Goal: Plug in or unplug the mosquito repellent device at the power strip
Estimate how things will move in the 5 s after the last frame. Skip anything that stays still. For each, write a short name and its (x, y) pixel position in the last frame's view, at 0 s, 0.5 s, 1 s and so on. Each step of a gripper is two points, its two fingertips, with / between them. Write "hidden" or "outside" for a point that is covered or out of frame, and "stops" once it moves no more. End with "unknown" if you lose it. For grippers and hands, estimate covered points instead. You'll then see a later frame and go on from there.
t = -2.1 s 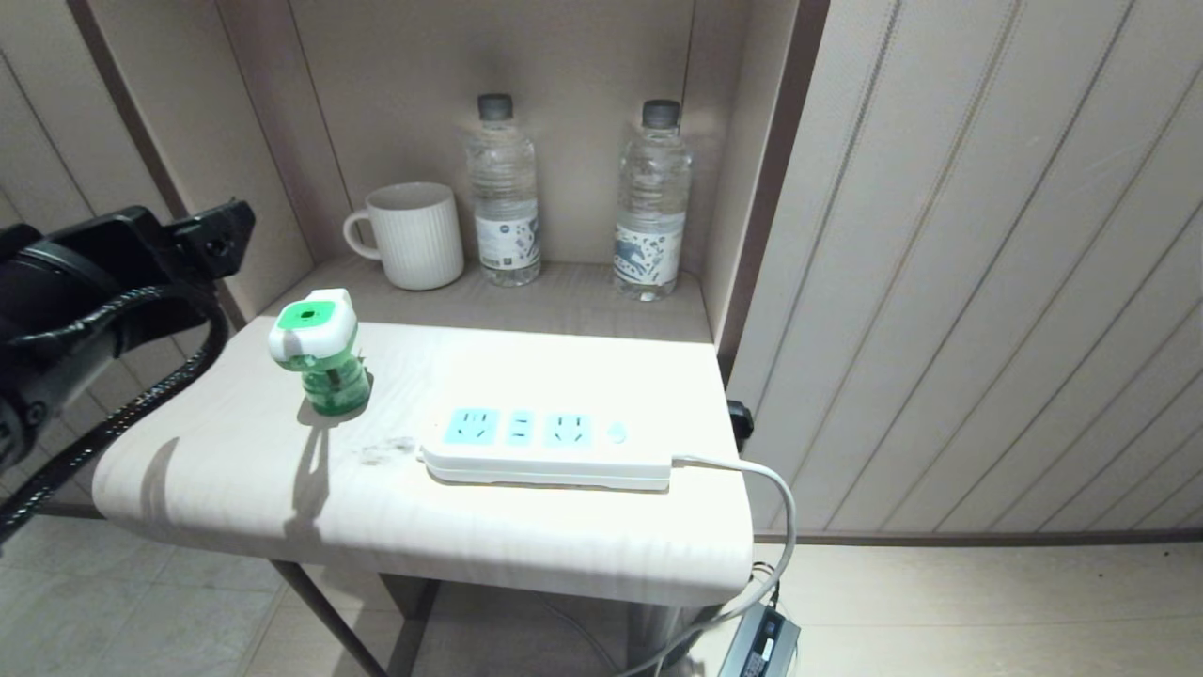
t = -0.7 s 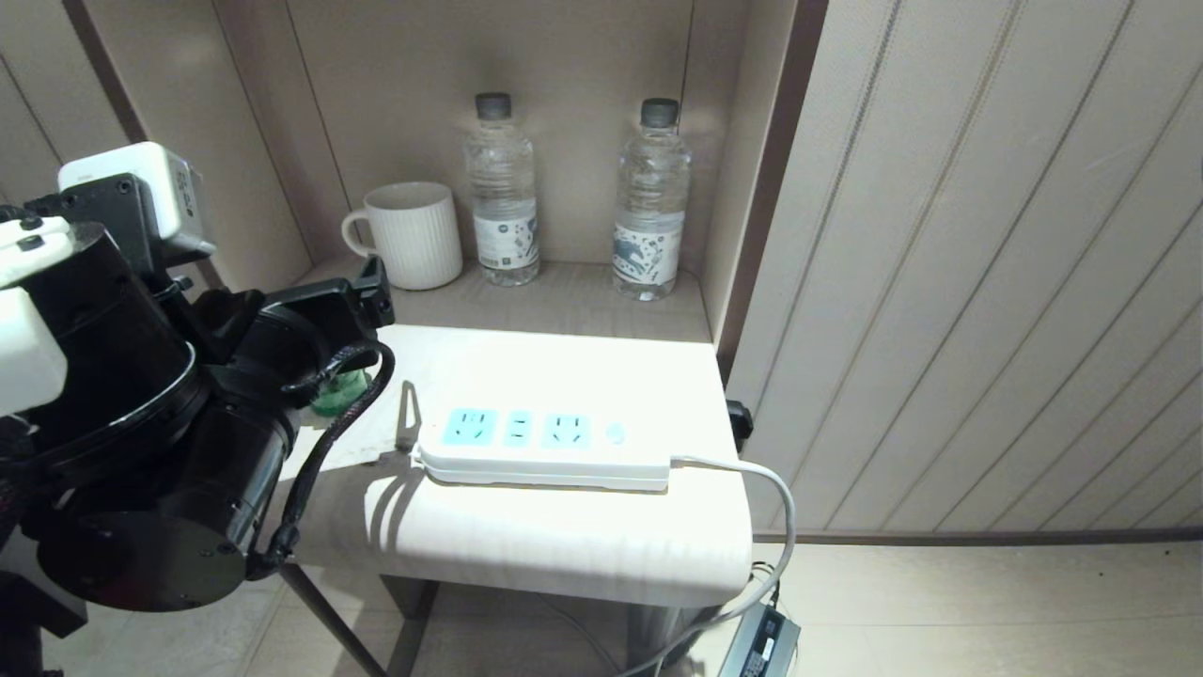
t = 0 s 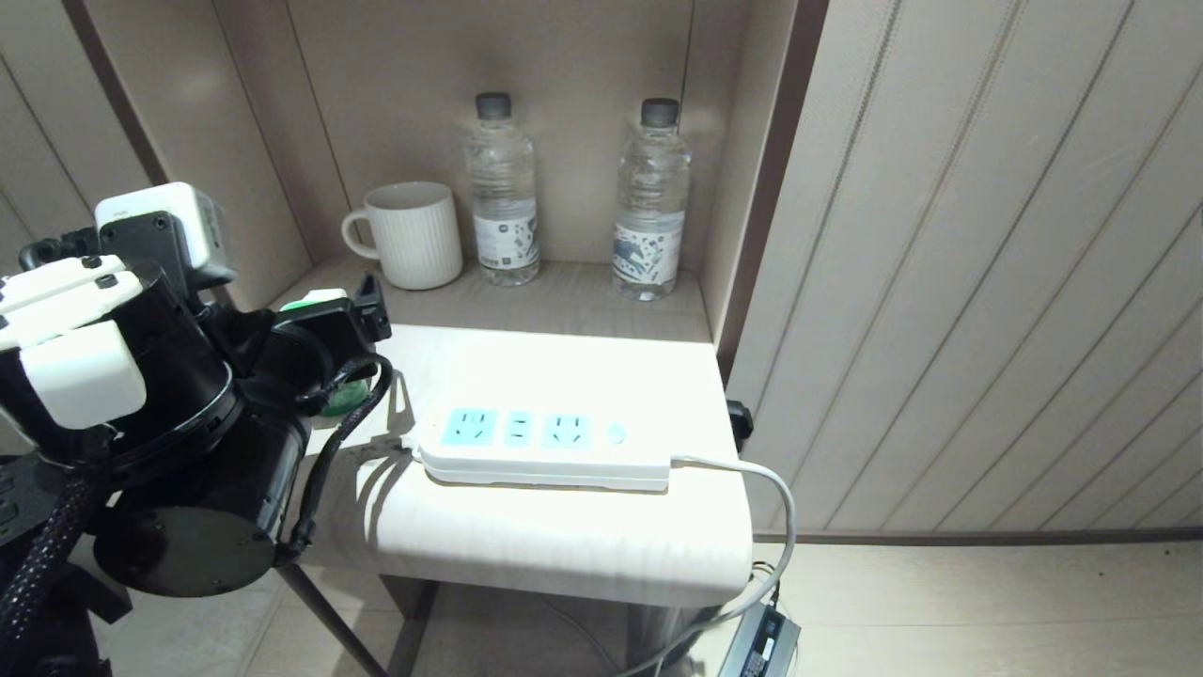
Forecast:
green and white mosquito repellent device: (323, 352) (323, 352) (324, 351) (290, 339) (186, 309) (82, 278) hidden hidden hidden hidden (83, 470)
black robot gripper: (231, 307)/(370, 284) (244, 307)/(370, 284) (258, 308)/(372, 286) (237, 291)/(333, 272) (143, 245)/(237, 231) (49, 198)/(141, 190) outside outside outside outside (168, 406)/(222, 393)

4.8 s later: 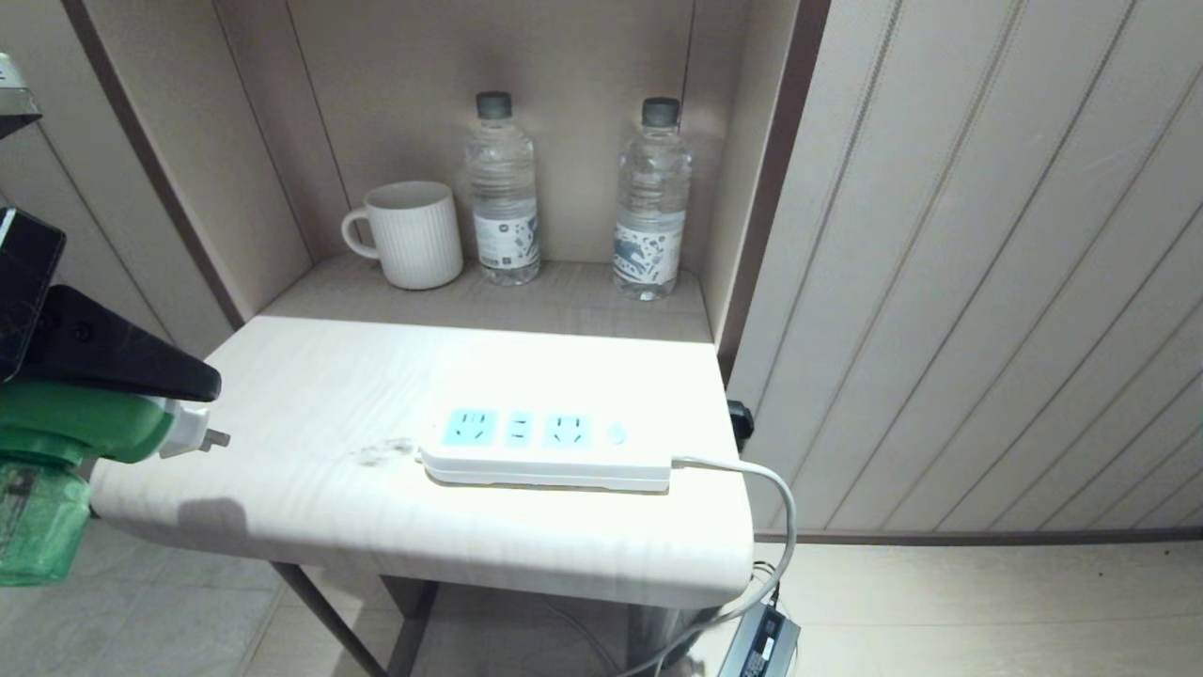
green and white mosquito repellent device: (79, 463) (88, 481) (103, 510) (136, 535) (229, 548) (317, 572) (404, 560) (462, 557) (486, 565) (490, 565) (488, 555)
white power strip: (545, 446) (550, 497) (553, 538) (554, 568) stops
black robot gripper: (160, 399)/(216, 385) (180, 417)/(230, 404) (197, 443)/(249, 433) (224, 467)/(279, 459) (291, 485)/(349, 478) (352, 512)/(413, 508) (407, 509)/(462, 509) (454, 514)/(504, 515) (473, 523)/(522, 525) stops

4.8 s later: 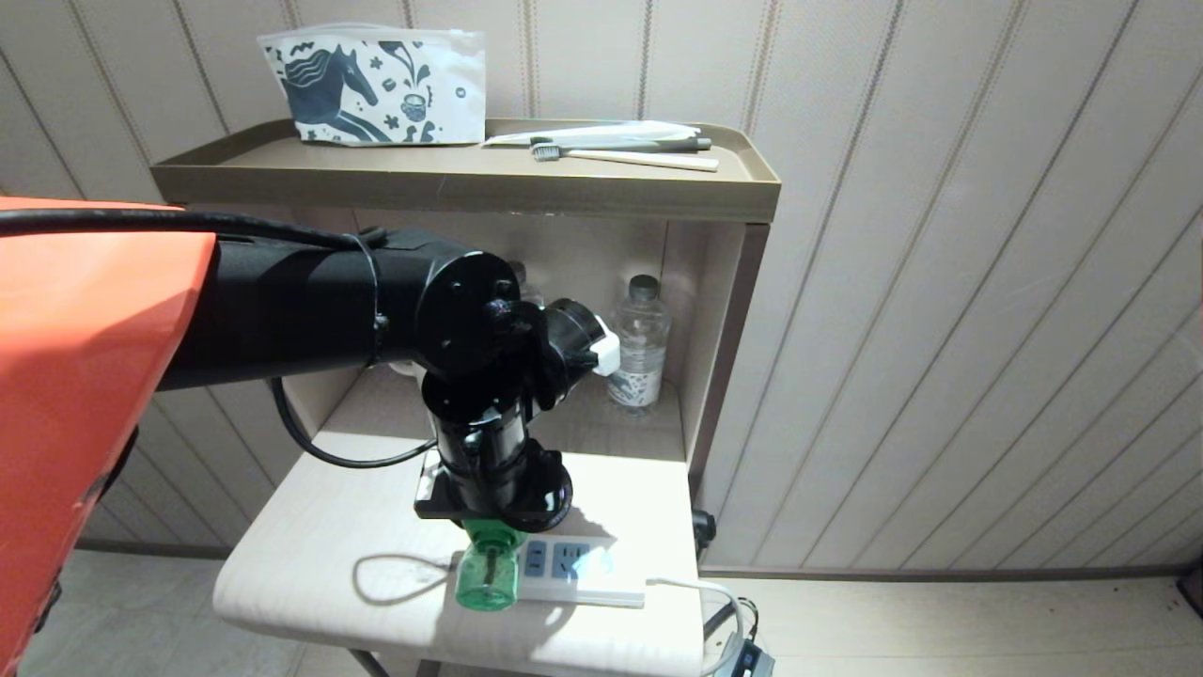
white power strip: (554, 568) (554, 568) (554, 568) (554, 568) (554, 568) (554, 568) (554, 568) (555, 567) (557, 560) (558, 550) (558, 543)

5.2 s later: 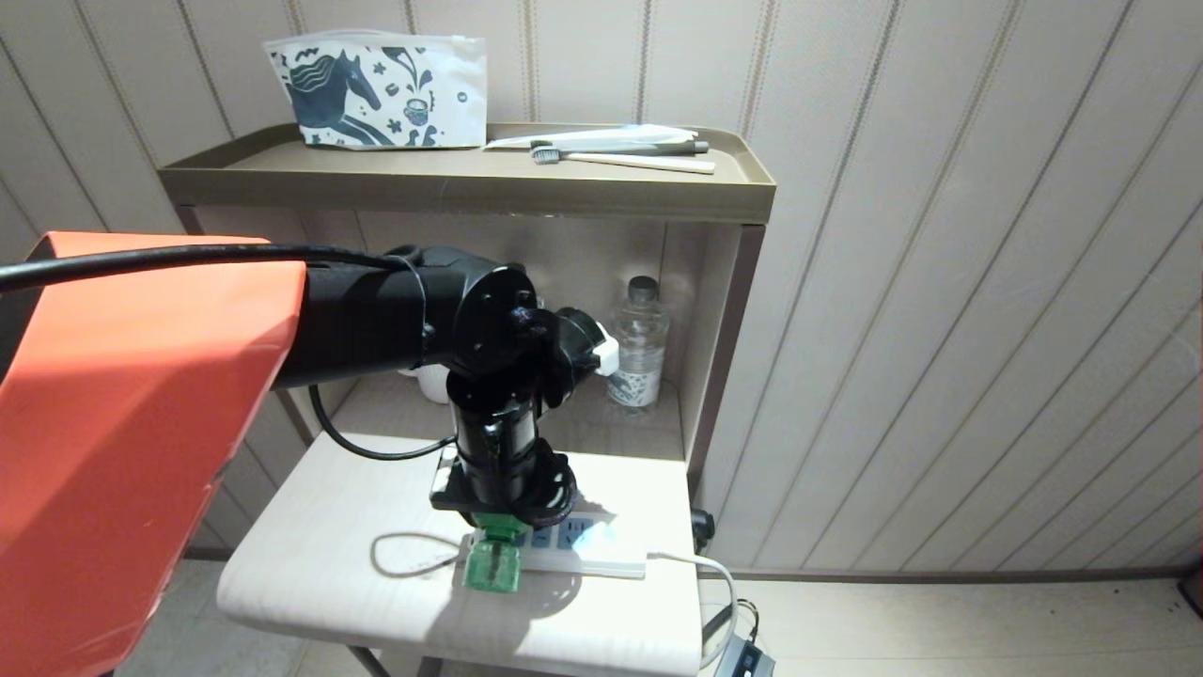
green and white mosquito repellent device: (498, 545) (501, 542) (504, 539) (505, 539) (502, 550) (500, 546) (482, 539) (388, 517) (242, 439) (217, 443) (298, 468)
black robot gripper: (479, 510)/(528, 512) (482, 507)/(531, 508) (485, 503)/(534, 505) (484, 503)/(533, 505) (481, 514)/(530, 516) (480, 506)/(529, 508) (465, 489)/(519, 491) (379, 454)/(449, 450) (233, 400)/(311, 399) (206, 413)/(280, 411) (279, 441)/(344, 438)

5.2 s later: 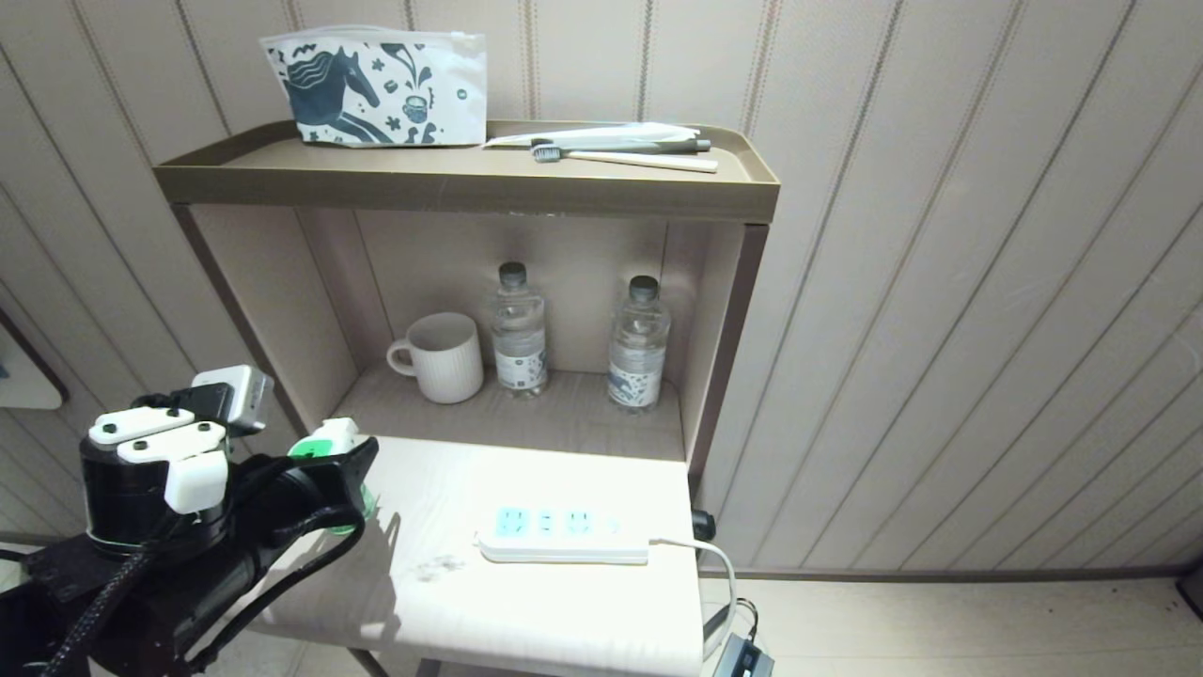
green and white mosquito repellent device: (335, 472) (359, 449) (367, 438) (371, 443) stops
black robot gripper: (312, 446)/(374, 444) (337, 425)/(393, 423) (344, 413)/(395, 410) (348, 418)/(397, 416) (347, 419)/(403, 417) (337, 421)/(410, 417) (330, 427)/(414, 425) (324, 434)/(417, 433) (320, 437)/(419, 436) (320, 430)/(418, 427) (314, 426)/(411, 422)

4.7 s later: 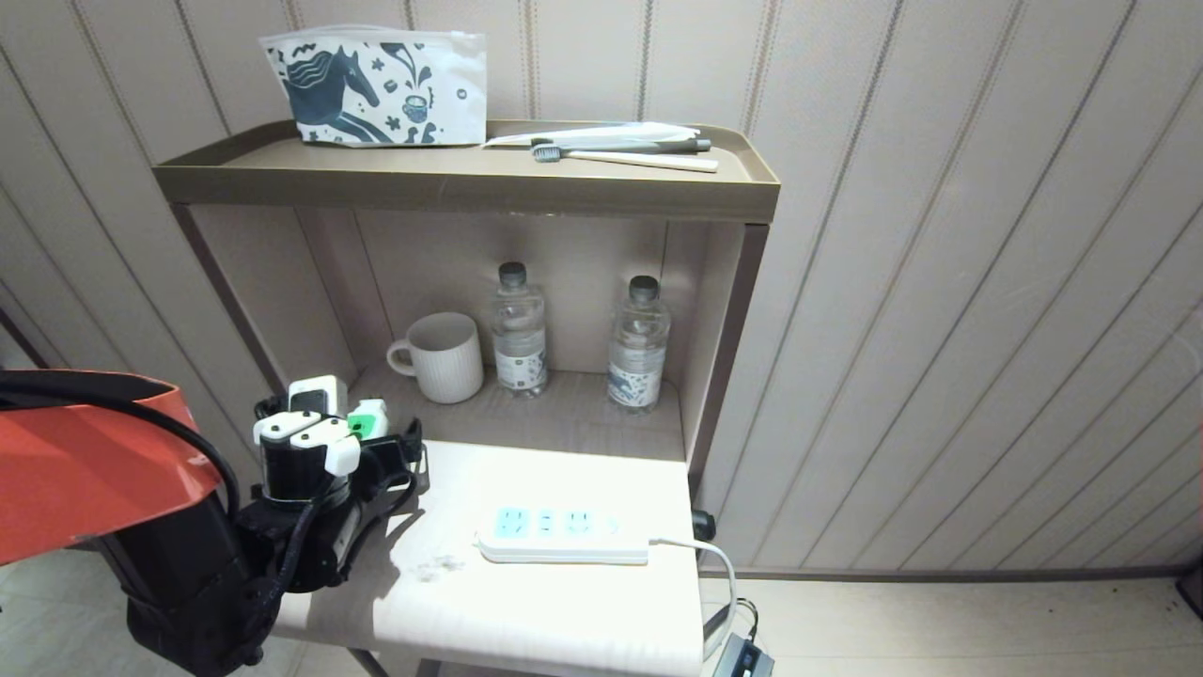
black robot gripper: (320, 427)/(417, 423) (311, 425)/(409, 421) (312, 418)/(409, 414) (315, 410)/(410, 407) (318, 413)/(414, 410) (319, 415)/(415, 412) (320, 416)/(415, 412) (321, 416)/(417, 413) (333, 417)/(410, 415) (344, 415)/(397, 413) (332, 402)/(387, 399)

